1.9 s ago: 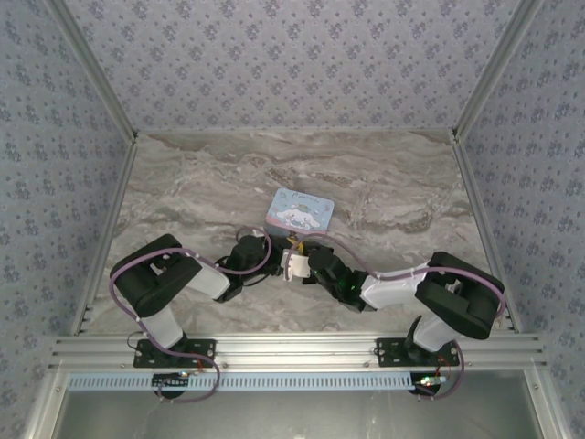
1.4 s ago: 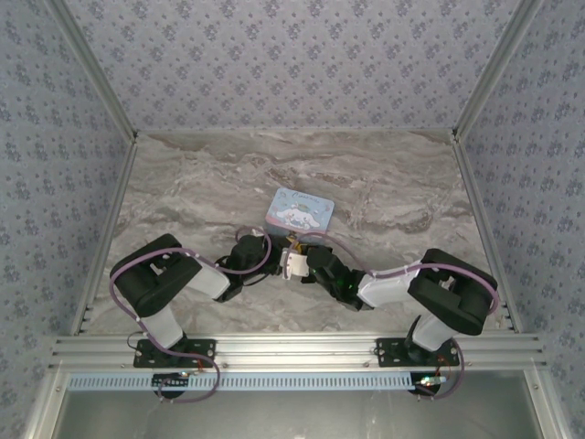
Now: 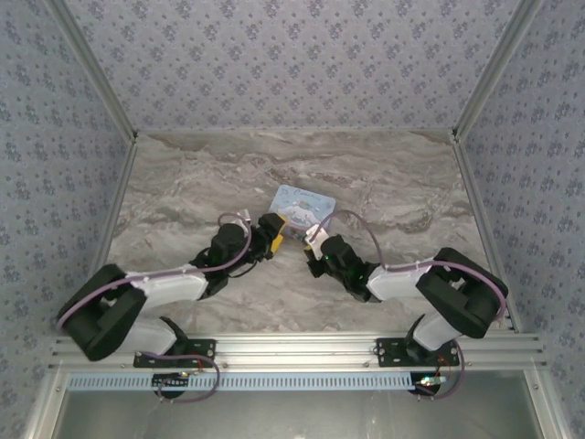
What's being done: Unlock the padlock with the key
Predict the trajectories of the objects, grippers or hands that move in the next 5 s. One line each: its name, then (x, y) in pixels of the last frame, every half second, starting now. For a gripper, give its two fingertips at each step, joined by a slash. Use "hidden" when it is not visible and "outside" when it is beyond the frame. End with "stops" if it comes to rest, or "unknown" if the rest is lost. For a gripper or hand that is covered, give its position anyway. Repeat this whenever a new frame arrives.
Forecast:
small teal padlock with key: (300, 239) (307, 237) (311, 245) (309, 246) (309, 246) (309, 246) (308, 247) (312, 252) stops
robot's left gripper: (281, 236)/(285, 220) (252, 221)/(262, 202) (250, 227)/(262, 208) (253, 223)/(267, 205) (261, 215)/(277, 199) (273, 213)/(290, 202) (276, 218)/(292, 209) (272, 236)/(290, 227) (244, 204)/(264, 193) (256, 206)/(276, 203) (264, 209)/(285, 211)
robot's right gripper: (308, 246)/(309, 246) (313, 242)/(313, 242) (316, 253)/(317, 254) (322, 248)/(331, 254) (332, 228)/(352, 237) (325, 216)/(344, 225) (315, 212)/(333, 217) (318, 207)/(339, 210) (335, 211)/(359, 214) (329, 241)/(349, 242) (321, 237)/(337, 239)

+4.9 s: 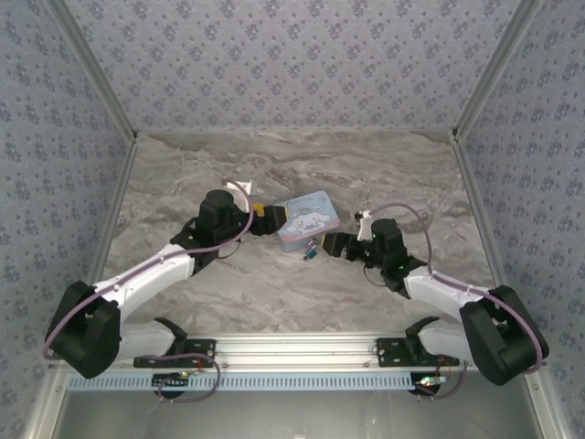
small teal padlock with key: (312, 252) (312, 252) (312, 252) (312, 252) (312, 252) (311, 252) (310, 252) (313, 248) (316, 242) (319, 239) (328, 239)
robot's left gripper: (265, 208)/(286, 210) (262, 216)/(284, 215) (260, 223)/(283, 219) (258, 225)/(281, 219) stops
robot's right gripper: (322, 239)/(338, 240) (313, 243)/(328, 244) (309, 247)/(322, 248) (308, 246)/(320, 246) (306, 246)/(316, 245) (308, 245)/(313, 245) (310, 245)/(311, 245) (314, 240)/(315, 240) (319, 235)/(319, 235) (323, 233)/(323, 233) (330, 233)/(331, 233)

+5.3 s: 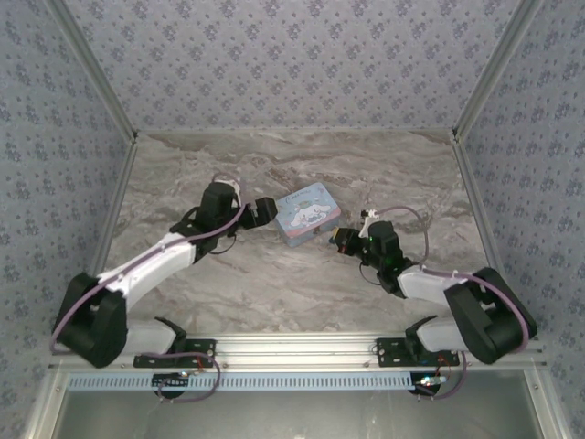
small teal padlock with key: (333, 239) (341, 257) (342, 278) (341, 291) stops
robot's left gripper: (248, 213)/(273, 206) (233, 210)/(260, 207) (233, 206)/(259, 204) (233, 206)/(259, 204) (234, 208)/(260, 206) (233, 209)/(260, 207) (229, 207)/(256, 204) (223, 208)/(252, 204) stops
robot's right gripper: (336, 232)/(337, 232) (341, 249)/(342, 249) (342, 283)/(342, 283) (338, 283)/(340, 283) (334, 282)/(339, 283) (334, 275)/(345, 275) (345, 246)/(370, 249) (369, 226)/(402, 226) (389, 235)/(423, 236) (390, 225)/(422, 228) (392, 213)/(424, 215)

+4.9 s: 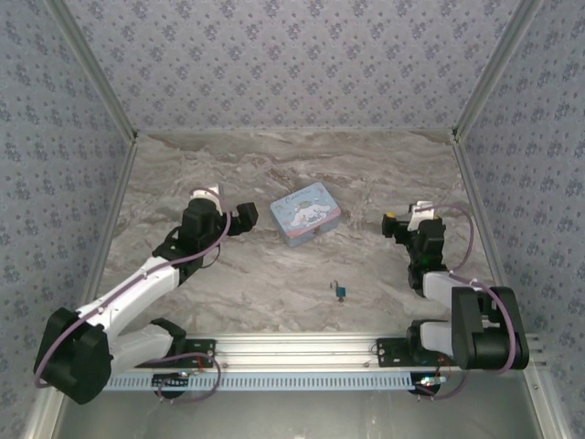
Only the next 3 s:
robot's left gripper: (223, 211)/(251, 206) (190, 213)/(223, 207) (144, 229)/(177, 216) (169, 222)/(201, 219) (181, 215)/(213, 217) (181, 214)/(214, 218) (175, 217)/(206, 219)

